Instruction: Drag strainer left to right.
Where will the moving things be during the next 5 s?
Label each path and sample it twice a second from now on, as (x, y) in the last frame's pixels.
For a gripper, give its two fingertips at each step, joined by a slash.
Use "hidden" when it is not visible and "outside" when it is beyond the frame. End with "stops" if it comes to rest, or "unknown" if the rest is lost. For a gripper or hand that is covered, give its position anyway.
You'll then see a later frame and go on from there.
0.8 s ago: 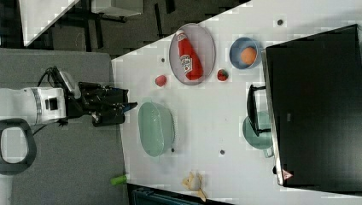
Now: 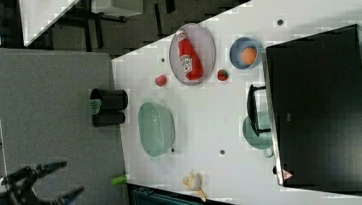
green oval strainer: (156, 129) (156, 129) (156, 129) (156, 129) (156, 129) (158, 128) (163, 126) (170, 123) (182, 122) (190, 121) (202, 121)
robot gripper: (67, 163)/(84, 188) (106, 139)/(116, 153) (129, 134)/(135, 152) (143, 128)/(147, 148) (153, 122)/(157, 144) (162, 117)/(165, 140) (168, 113)/(170, 137) (174, 110)/(176, 134) (188, 108)/(189, 134) (198, 106)/(200, 133) (213, 106)/(214, 134)

